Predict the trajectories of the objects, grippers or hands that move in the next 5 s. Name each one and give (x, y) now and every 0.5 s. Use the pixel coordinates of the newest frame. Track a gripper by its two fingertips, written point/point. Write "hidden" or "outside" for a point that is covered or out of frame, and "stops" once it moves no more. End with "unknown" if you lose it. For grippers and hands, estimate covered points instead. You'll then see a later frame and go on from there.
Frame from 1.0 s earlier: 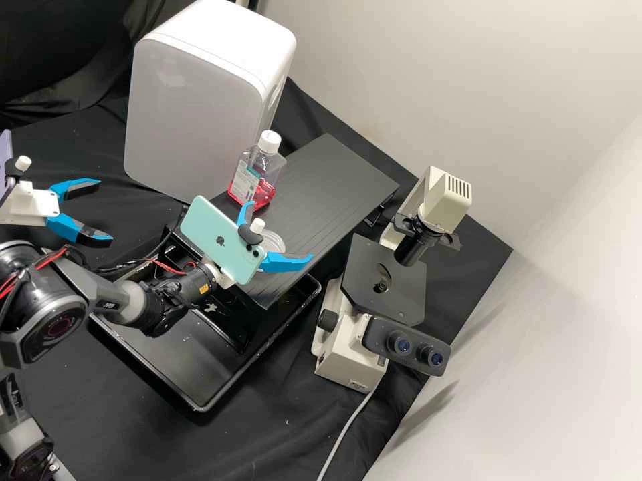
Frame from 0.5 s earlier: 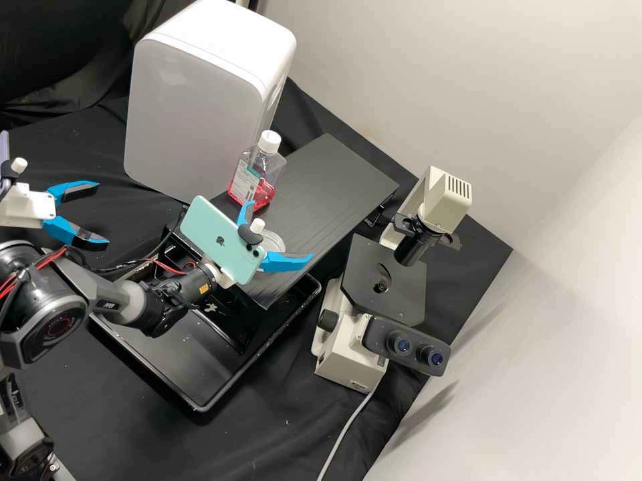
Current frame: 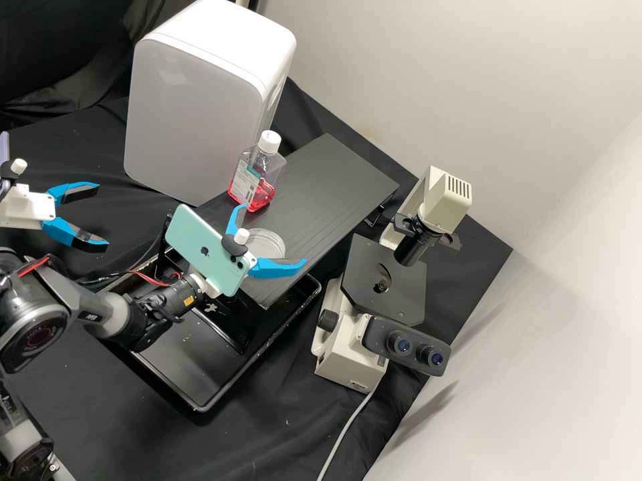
robot's right gripper: (302, 265)/(243, 208) (284, 280)/(225, 228) (290, 283)/(233, 228) (295, 272)/(242, 222) (291, 267)/(245, 225) (290, 267)/(244, 225) (294, 276)/(238, 222) (294, 276)/(237, 222) (292, 278)/(236, 225) (288, 271)/(243, 229) (287, 270)/(242, 229)

